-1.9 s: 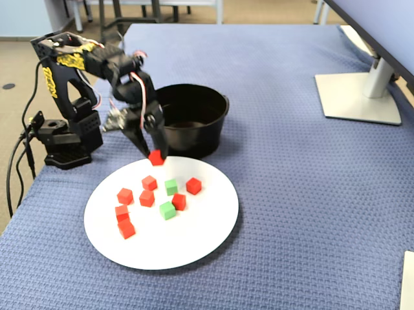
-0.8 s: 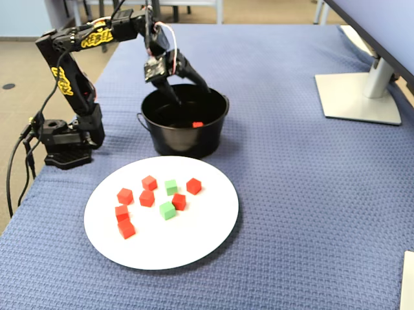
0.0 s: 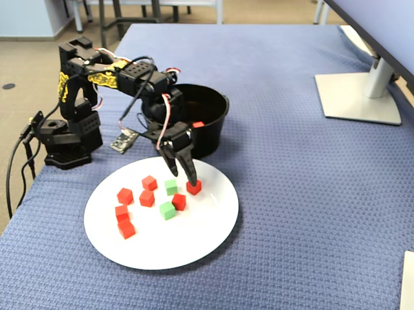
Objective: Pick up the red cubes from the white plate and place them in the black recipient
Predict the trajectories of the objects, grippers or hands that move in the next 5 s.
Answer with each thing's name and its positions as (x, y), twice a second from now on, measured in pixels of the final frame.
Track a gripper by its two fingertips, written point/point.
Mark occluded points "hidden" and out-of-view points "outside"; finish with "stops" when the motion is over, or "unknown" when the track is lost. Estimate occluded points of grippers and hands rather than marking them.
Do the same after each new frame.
red cube: (193, 186) (193, 186) (193, 186) (193, 176) (195, 127) (190, 116) (187, 122) stops
gripper: (181, 179)/(191, 185) (189, 177)/(200, 183) (193, 184)/(201, 188) (193, 182)/(195, 183) (191, 119)/(193, 119) (195, 107)/(213, 104) (179, 163)/(198, 161) (173, 188)/(190, 190) (171, 198)/(186, 201) (174, 207)/(185, 209) (173, 208)/(183, 209)

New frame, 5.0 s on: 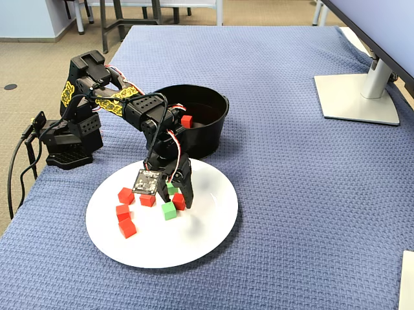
red cube: (179, 201) (181, 173) (183, 145) (185, 122) (183, 124) stops
red cube: hidden hidden hidden (150, 183) (150, 183) (150, 183) (150, 183) (150, 183) (150, 183) (145, 181) (157, 158)
gripper: (173, 208)/(183, 209) (173, 208)/(179, 209) (175, 190)/(177, 190) (186, 119)/(188, 118) (179, 123)/(200, 117) (156, 171)/(169, 171) (142, 181)/(153, 186) (144, 178)/(155, 183) (147, 178)/(155, 181) (144, 182)/(147, 183) (157, 159)/(159, 159)

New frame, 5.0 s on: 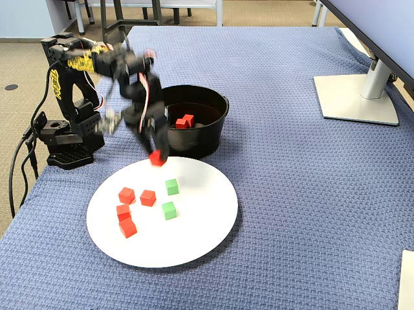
red cube: (157, 158) (188, 99) (197, 123) stops
red cube: (148, 198) (148, 198) (148, 198) (148, 198) (148, 198) (148, 198) (148, 198) (150, 191) (160, 159) (171, 126) (188, 125)
gripper: (157, 159)/(159, 159) (187, 99)/(189, 99) (178, 117)/(195, 113) (145, 169)/(157, 166) (142, 185)/(156, 183) (138, 199)/(151, 200) (139, 204)/(149, 204) (140, 204)/(149, 204) (142, 202)/(144, 202) (167, 140)/(169, 140) (172, 107)/(193, 100)

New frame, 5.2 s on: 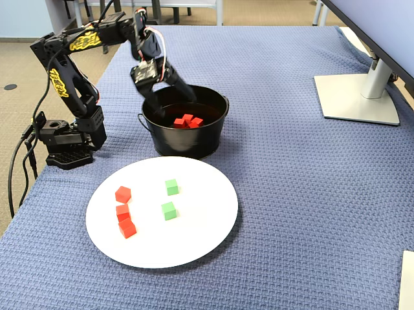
red cube: (124, 194) (124, 194) (124, 194) (124, 194) (124, 194) (123, 197) (133, 184) (163, 133) hidden hidden hidden
gripper: (169, 118)/(190, 111) (134, 172)/(156, 163) (116, 191)/(135, 179) (118, 198)/(135, 185) (114, 201)/(128, 191) (116, 206)/(125, 198) (120, 205)/(122, 204) (155, 149)/(158, 148) (183, 98)/(196, 88) (163, 144)/(182, 138) (131, 195)/(149, 195)

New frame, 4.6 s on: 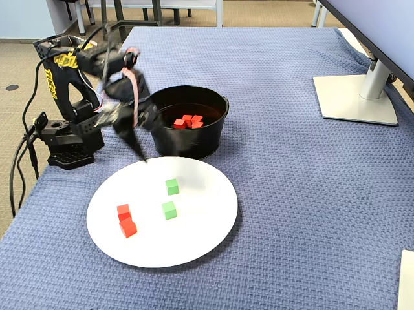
red cube: (123, 212) (123, 212) (123, 212) (123, 212) (125, 208) (145, 165) (160, 135) (164, 130) stops
gripper: (152, 164)/(171, 159) (130, 198)/(149, 198) (113, 205)/(134, 197) (113, 222)/(134, 215) (117, 223)/(121, 222) (138, 181)/(141, 180) (175, 107)/(177, 105) (168, 128)/(190, 118) (121, 192)/(143, 184) (116, 220)/(135, 213) (118, 233)/(133, 227)

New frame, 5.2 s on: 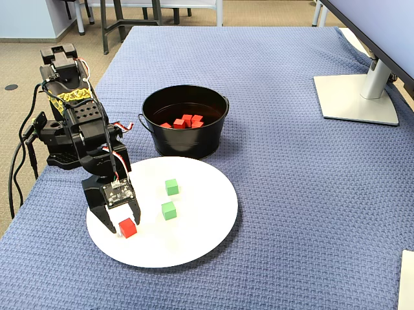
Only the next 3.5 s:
red cube: (127, 228) (124, 227) (157, 148) (181, 122) (183, 129) stops
gripper: (119, 236)/(130, 231) (119, 238)/(122, 237) (153, 160)/(156, 160) (177, 101)/(181, 98) (161, 117)/(173, 112) (149, 134)/(157, 131) (137, 142)/(144, 141) (135, 157)/(143, 155)

